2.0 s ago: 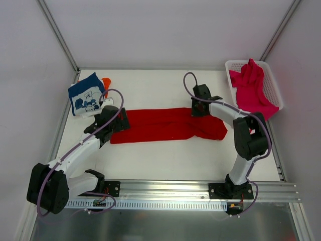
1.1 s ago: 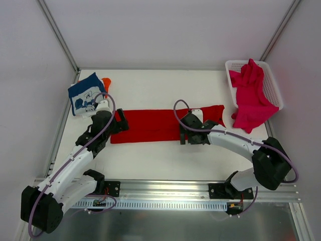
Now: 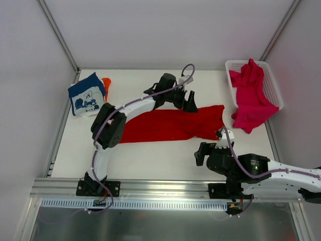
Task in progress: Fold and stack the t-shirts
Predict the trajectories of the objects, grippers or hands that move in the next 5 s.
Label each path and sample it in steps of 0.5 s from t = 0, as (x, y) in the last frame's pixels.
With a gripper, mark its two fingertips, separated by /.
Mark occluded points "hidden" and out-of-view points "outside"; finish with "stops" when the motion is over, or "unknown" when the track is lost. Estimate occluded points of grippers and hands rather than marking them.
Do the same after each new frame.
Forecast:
red t-shirt: (170, 125) (170, 125) (175, 132) (175, 133) (175, 133) (176, 131) (169, 125) (163, 119) stops
robot's left gripper: (189, 105)/(198, 110) (193, 114)/(203, 118) (203, 128)/(212, 133) (209, 123)/(217, 129) (209, 128)/(216, 133) (207, 124)/(215, 131) (181, 100)/(193, 103) (149, 75)/(162, 74) (167, 56)/(179, 58) (156, 68)/(165, 73) (130, 83)/(145, 90)
robot's right gripper: (196, 153)/(214, 151) (202, 151)/(221, 151) (201, 152)/(220, 152) (202, 152)/(221, 153) (205, 152)/(224, 153) (207, 152)/(226, 153) (211, 148)/(230, 150) (213, 145)/(233, 147) (215, 126)/(234, 127) (202, 102)/(204, 103) (199, 97)/(199, 97)

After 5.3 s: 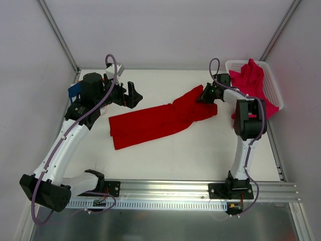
red t-shirt: (163, 119) (160, 112) (156, 110) (154, 110) (157, 111) (160, 112) (171, 118) (179, 122) stops
robot's left gripper: (127, 90)/(142, 96) (124, 90)/(140, 95) (119, 89)/(136, 94) (118, 89)/(135, 94) (117, 90)/(134, 95) (117, 90)/(134, 95) (117, 90)/(134, 95) (119, 89)/(136, 95) (140, 129)/(153, 133) (152, 158)/(164, 159) (164, 165)/(174, 167)
robot's right gripper: (197, 100)/(197, 100) (187, 86)/(187, 86) (167, 61)/(171, 67) (160, 58)/(160, 58) (135, 119)/(135, 119) (144, 128)/(144, 128) (170, 145)/(170, 145) (171, 136)/(187, 135) (189, 138)/(207, 137) (195, 158)/(211, 160) (195, 161)/(208, 163)

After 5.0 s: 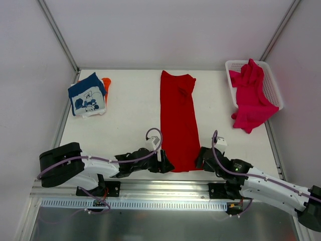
red t-shirt: (179, 122) (179, 122) (179, 122) (179, 122) (178, 116) (177, 109) (177, 107) (178, 105) stops
robot's left gripper: (164, 166)/(174, 167) (164, 164)/(173, 165) (166, 164)/(167, 165) (165, 162)/(165, 162) (162, 149)/(162, 149) (160, 133)/(161, 133) (164, 122)/(164, 122) (166, 110)/(166, 110) (162, 108)/(163, 108) (152, 110)/(167, 108) (144, 95)/(160, 94)
robot's right gripper: (196, 161)/(207, 163) (200, 163)/(201, 164) (199, 163)/(199, 163) (197, 162)/(197, 162) (194, 152)/(194, 152) (193, 138)/(193, 138) (194, 125)/(194, 125) (190, 112)/(190, 112) (192, 109)/(192, 109) (186, 110)/(201, 111) (188, 95)/(189, 95)

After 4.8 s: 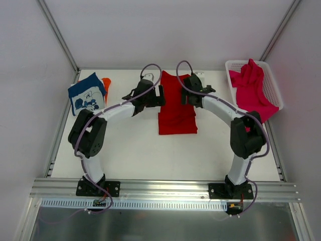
robot's left gripper: (150, 102)/(165, 101) (134, 109)/(151, 109) (128, 117)/(144, 116) (128, 118)/(144, 116) (128, 117)/(145, 116) (129, 118)/(146, 117) (146, 134)/(158, 132) (154, 132)/(164, 128) (156, 129)/(166, 125) (159, 126)/(169, 121) (161, 126)/(170, 122)
robot's right gripper: (187, 101)/(204, 102) (174, 112)/(174, 112) (177, 124)/(177, 124) (179, 117)/(179, 117) (178, 107)/(178, 107) (174, 82)/(189, 85) (192, 119)/(208, 124) (190, 129)/(205, 135) (186, 116)/(196, 123) (189, 120)/(195, 125) (191, 123)/(193, 125)

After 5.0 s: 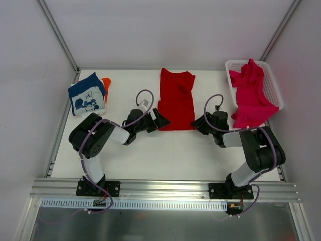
red t-shirt: (177, 101) (177, 102) (179, 111) (181, 115) (181, 108) (179, 105) (179, 96) stops
robot's left gripper: (161, 126)/(170, 122) (165, 128)/(165, 128) (164, 136)/(164, 136) (165, 135)/(166, 135) (168, 116)/(168, 116) (166, 102)/(167, 102) (167, 85)/(167, 85) (157, 90)/(168, 87) (154, 89)/(166, 86) (147, 104)/(160, 101) (154, 101)/(165, 96)
robot's right gripper: (191, 123)/(193, 125) (191, 126)/(191, 126) (193, 137)/(193, 137) (202, 138)/(202, 138) (201, 118)/(201, 118) (197, 101)/(197, 101) (197, 88)/(197, 88) (190, 78)/(202, 86) (191, 59)/(205, 64) (205, 90)/(222, 94) (225, 121)/(239, 127)

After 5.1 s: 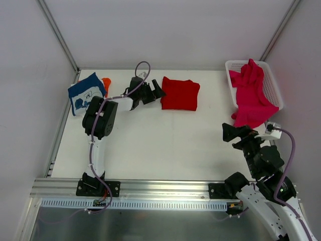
red t-shirt: (180, 94) (180, 94) (186, 96) (185, 99) (159, 97) (128, 92) (105, 84) (95, 82) (91, 87) (87, 93) (85, 97)
robot's left gripper: (155, 100)/(166, 95) (165, 97)/(175, 92) (175, 100)/(175, 100) (172, 101)/(173, 101) (145, 88)/(145, 88) (125, 88)/(125, 88) (107, 67)/(108, 67) (88, 73)/(89, 73) (80, 86)/(81, 86) (67, 93)/(68, 93) (66, 107)/(82, 100)
robot's right gripper: (225, 123)/(240, 129) (224, 124)/(240, 130) (231, 127)/(246, 133) (233, 129)/(248, 135) (229, 129)/(243, 135) (230, 129)/(243, 135) (227, 130)/(240, 136) (225, 128)/(239, 134) (223, 127)/(236, 133) (223, 127)/(237, 132) (226, 127)/(240, 132)

